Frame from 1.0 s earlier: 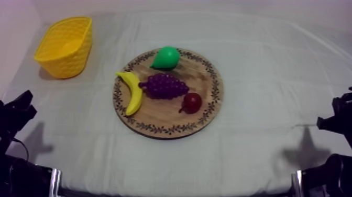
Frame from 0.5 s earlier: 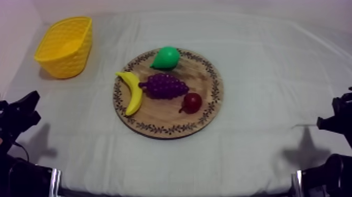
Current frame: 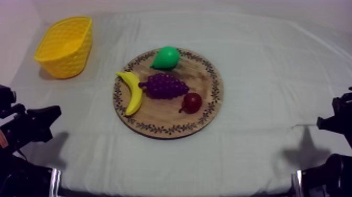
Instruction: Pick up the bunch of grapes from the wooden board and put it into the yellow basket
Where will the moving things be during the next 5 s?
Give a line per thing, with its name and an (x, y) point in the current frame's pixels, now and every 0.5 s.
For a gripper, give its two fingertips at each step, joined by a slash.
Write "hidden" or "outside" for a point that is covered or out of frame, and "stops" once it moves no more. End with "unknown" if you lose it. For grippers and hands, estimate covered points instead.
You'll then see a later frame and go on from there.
purple grape bunch: (164, 86) (164, 86) (164, 86) (164, 86) (164, 86) (164, 86) (164, 86) (164, 86) (167, 89) (166, 87) (167, 66)
robot's left gripper: (59, 113)/(59, 113) (60, 103)/(60, 103) (87, 74)/(87, 74) (137, 69)/(137, 69) (160, 62)/(160, 62) (163, 54)/(168, 71) (154, 60)/(161, 86) (159, 71)/(166, 99) (161, 79)/(169, 103) (161, 80)/(168, 99) (161, 59)/(170, 80)

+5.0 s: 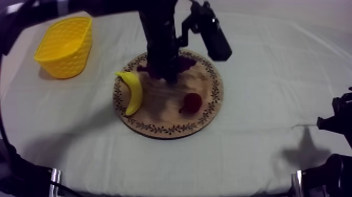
purple grape bunch: (167, 66) (159, 32) (116, 21) (73, 9) (51, 9) (58, 25) (62, 37) (66, 49) (69, 54) stops
robot's left gripper: (161, 59)/(170, 80) (150, 27)/(162, 47) (112, 2)/(127, 14) outside/(73, 2) (43, 10)/(59, 10) (56, 32)/(71, 32) (54, 40)/(77, 39) (48, 31)/(68, 28) (37, 25)/(46, 23) (26, 42)/(27, 42) (23, 81)/(23, 81)

